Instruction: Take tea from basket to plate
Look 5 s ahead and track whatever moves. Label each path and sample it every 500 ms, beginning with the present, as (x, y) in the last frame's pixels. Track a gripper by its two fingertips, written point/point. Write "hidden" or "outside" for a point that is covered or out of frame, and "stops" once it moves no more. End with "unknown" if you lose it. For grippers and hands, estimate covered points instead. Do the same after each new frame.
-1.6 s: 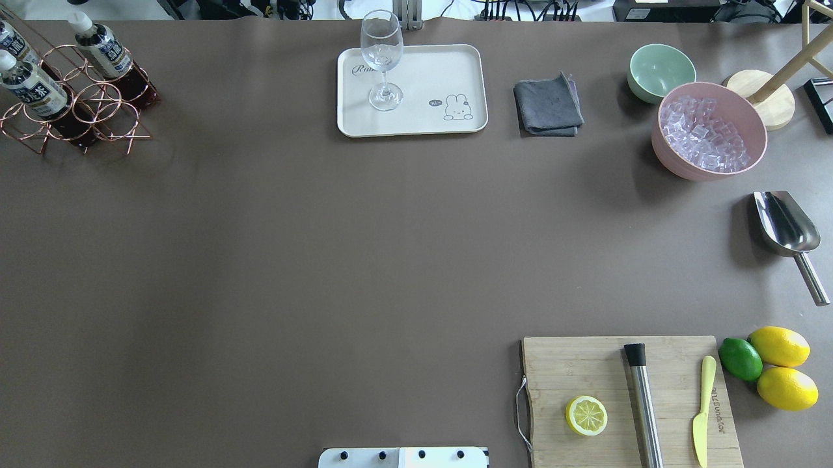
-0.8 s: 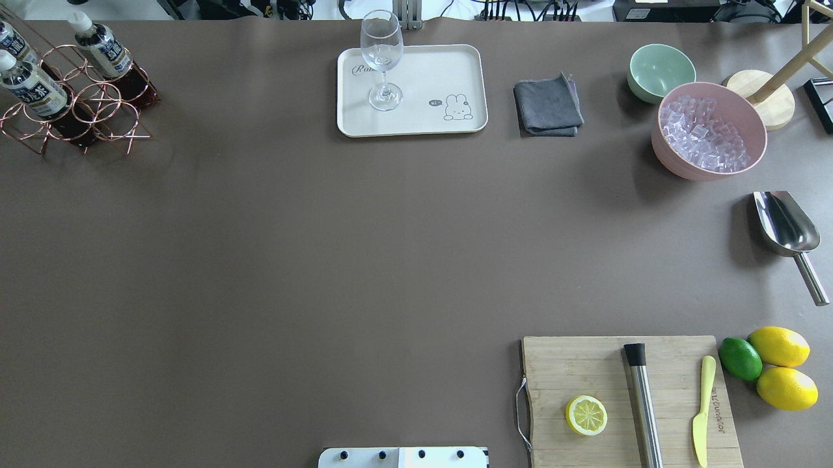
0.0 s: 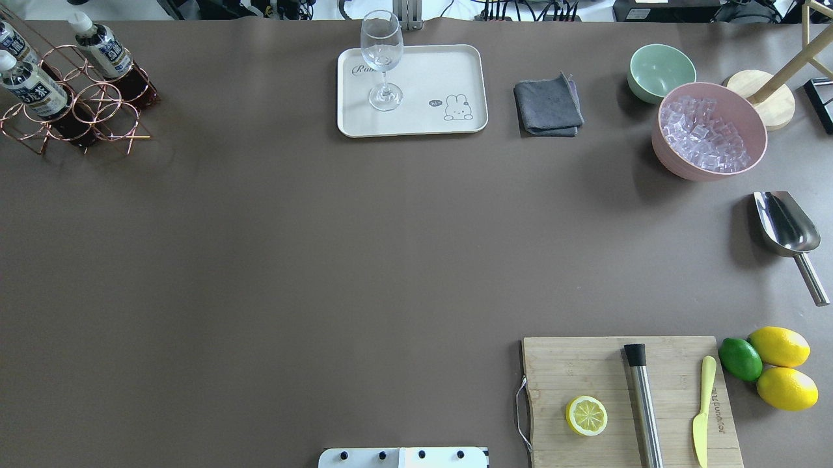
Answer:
copper wire basket: (72, 94) (72, 94) (71, 94) (71, 94) (69, 94) (61, 92) (86, 115) (153, 158) (238, 200) (322, 223) (380, 250)
tea bottle with white cap: (115, 62) (115, 62) (115, 62) (115, 62) (113, 62) (105, 61) (144, 89) (220, 130) (299, 161) (378, 182) (435, 214)
tea bottle with white cap: (48, 100) (48, 100) (48, 100) (47, 99) (45, 98) (34, 96) (65, 126) (141, 173) (230, 215) (316, 243) (376, 271)
tea bottle with white cap: (23, 58) (23, 58) (23, 58) (23, 58) (20, 58) (12, 55) (40, 78) (103, 121) (178, 165) (259, 194) (319, 220)
robot's left gripper: outside outside outside outside outside outside outside (94, 58)/(95, 40) (186, 112)/(187, 95) (304, 165)/(304, 147) (364, 195)/(364, 178)
robot's right gripper: outside outside outside outside outside (828, 213)/outside (729, 166)/(751, 147) (629, 150)/(644, 123) (587, 160)/(593, 124) (583, 158)/(585, 118) (584, 158)/(583, 110)

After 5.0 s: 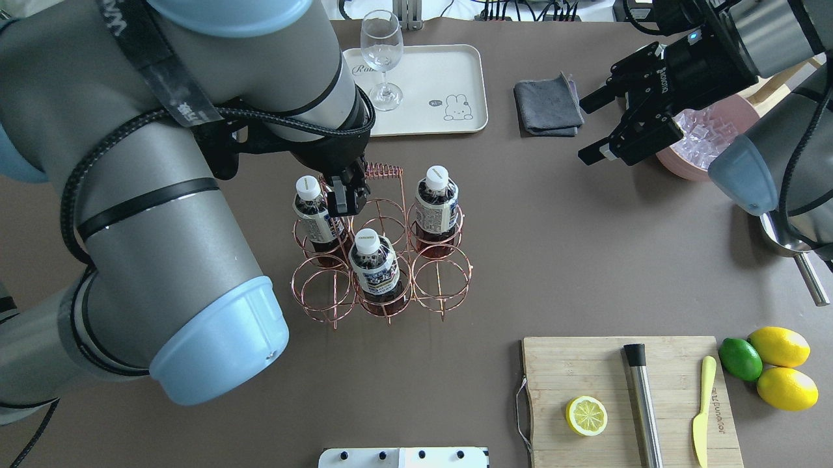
tea bottle with white cap: (436, 214) (440, 222) (442, 225) (446, 228) stops
tea bottle with white cap: (377, 272) (380, 278) (383, 280) stops
tea bottle with white cap: (320, 221) (324, 227) (327, 229) (333, 231) stops
robot's left gripper: (365, 196)/(365, 179) (373, 207)/(373, 190) (379, 211)/(378, 195) (383, 213)/(383, 196) stops
robot's right gripper: (584, 158)/(583, 110) (593, 166)/(587, 114) (592, 169)/(586, 117) (590, 169)/(588, 121) (587, 164)/(588, 116) (563, 171)/(567, 123) (550, 175)/(555, 127) (527, 196)/(530, 146) (463, 256)/(463, 203) (472, 225)/(476, 171) (467, 210)/(474, 158)

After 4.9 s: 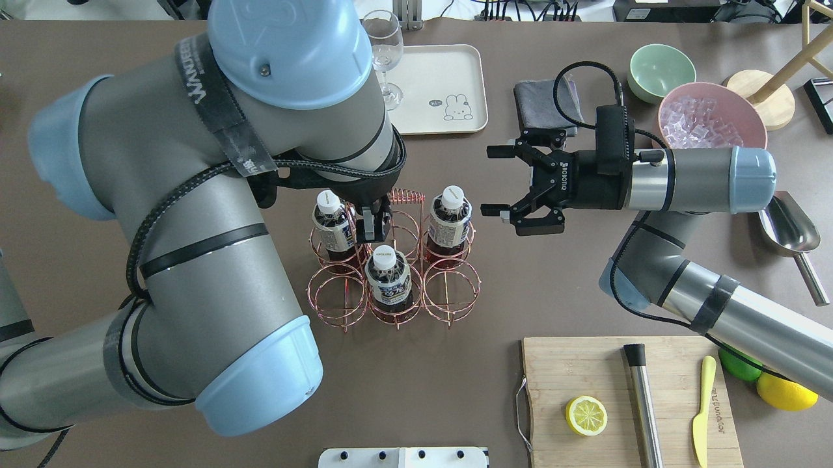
copper wire basket: (393, 260) (393, 260) (393, 260) (393, 260) (396, 259) (399, 257) (398, 255) (392, 238) (369, 216) (331, 207) (216, 126)
tea bottle with white cap: (448, 227) (448, 227) (448, 227) (448, 227) (449, 222) (453, 186) (474, 125) (499, 48) (480, 37) (466, 42) (456, 49)
tea bottle with white cap: (389, 281) (389, 281) (389, 281) (389, 281) (392, 279) (396, 276) (395, 277) (388, 261) (362, 239) (323, 228) (201, 143)
tea bottle with white cap: (335, 229) (335, 229) (335, 229) (335, 229) (335, 231) (335, 232) (333, 231) (331, 212) (310, 189) (280, 177) (160, 94)
robot's left gripper: (384, 216)/(384, 199) (384, 215)/(384, 199) (384, 216)/(384, 199) (383, 214)/(383, 198) (384, 215)/(383, 198) (383, 215)/(383, 198) (379, 208)/(379, 191) (361, 182)/(360, 165) (330, 160)/(331, 143) (235, 114)/(238, 98) outside
robot's right gripper: (478, 205)/(484, 151) (442, 228)/(450, 175) (440, 227)/(448, 177) (438, 219)/(443, 189) (443, 185)/(447, 166) (459, 111)/(465, 93) (484, 21)/(493, 7) outside outside (444, 6)/outside (446, 24)/(460, 14)

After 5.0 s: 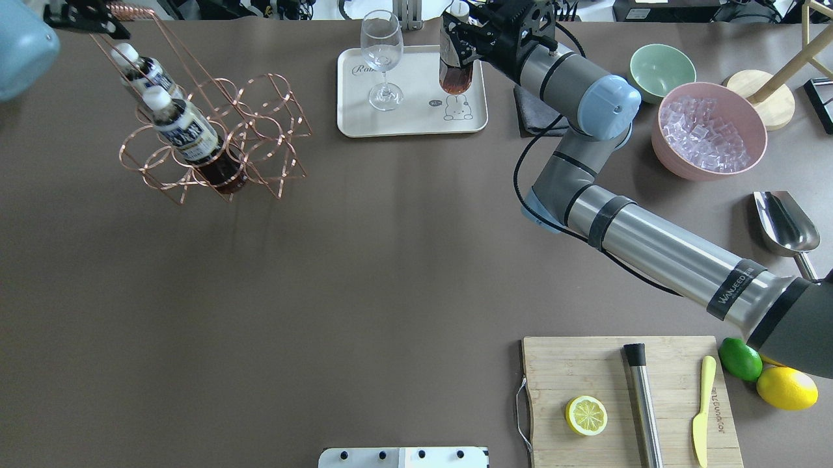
copper wire basket: (212, 124) (70, 64) (51, 60) (53, 74) (62, 76) stops
tea bottle with white cap: (456, 49) (454, 71) stops
tea bottle with white cap: (197, 140) (39, 78) (21, 71) (22, 82) (33, 82) (39, 79) stops
tea bottle with white cap: (156, 91) (14, 33) hidden (3, 51) (9, 40) stops
robot's right gripper: (446, 25)/(460, 15) (446, 41)/(460, 31) (439, 45)/(466, 25) (444, 10)/outside (483, 3)/outside (537, 38)/(575, 16) (618, 118)/(660, 99) (761, 190)/(801, 174) outside outside outside

